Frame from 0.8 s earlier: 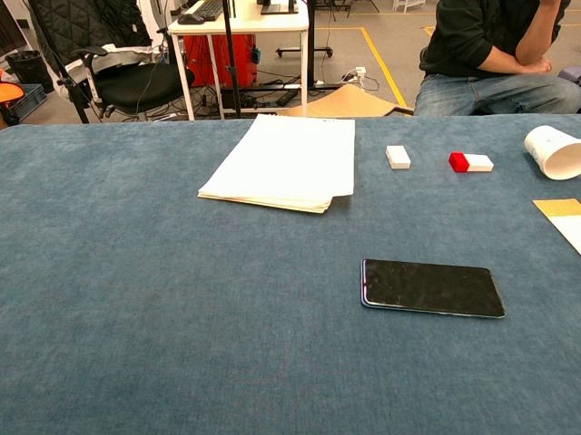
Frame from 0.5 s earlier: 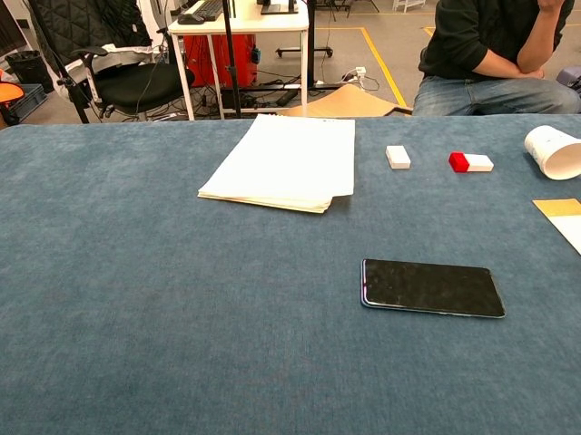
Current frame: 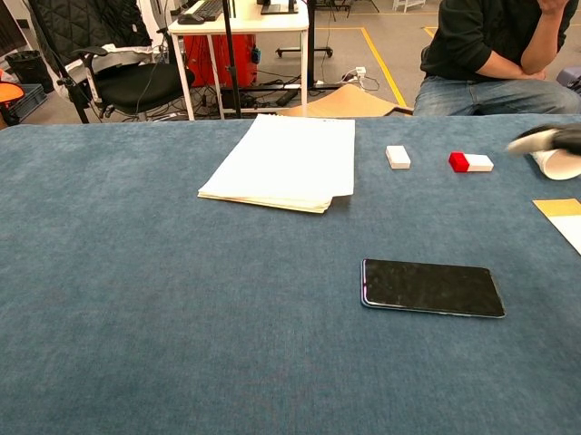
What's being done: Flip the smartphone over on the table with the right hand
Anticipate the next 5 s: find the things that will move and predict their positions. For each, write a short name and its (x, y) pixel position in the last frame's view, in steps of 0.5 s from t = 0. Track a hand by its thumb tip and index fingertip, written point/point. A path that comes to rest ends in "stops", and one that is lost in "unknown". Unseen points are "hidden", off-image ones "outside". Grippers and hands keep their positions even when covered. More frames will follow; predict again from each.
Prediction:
light blue smartphone: (431, 288) (431, 288) (431, 288) (431, 288) (430, 285) (413, 277) (390, 238) (375, 197) (363, 239) (362, 269) (395, 305)
right robot hand: (579, 210)/(508, 149) (448, 280)/(346, 208) (440, 305)/(351, 236) (433, 324)/(355, 259) (425, 317)/(353, 261) (409, 309)/(340, 248) (382, 264)/(334, 185) (369, 195)/(358, 123) (363, 212)/(360, 176) (369, 232)/(360, 210) (428, 203)/(418, 135)

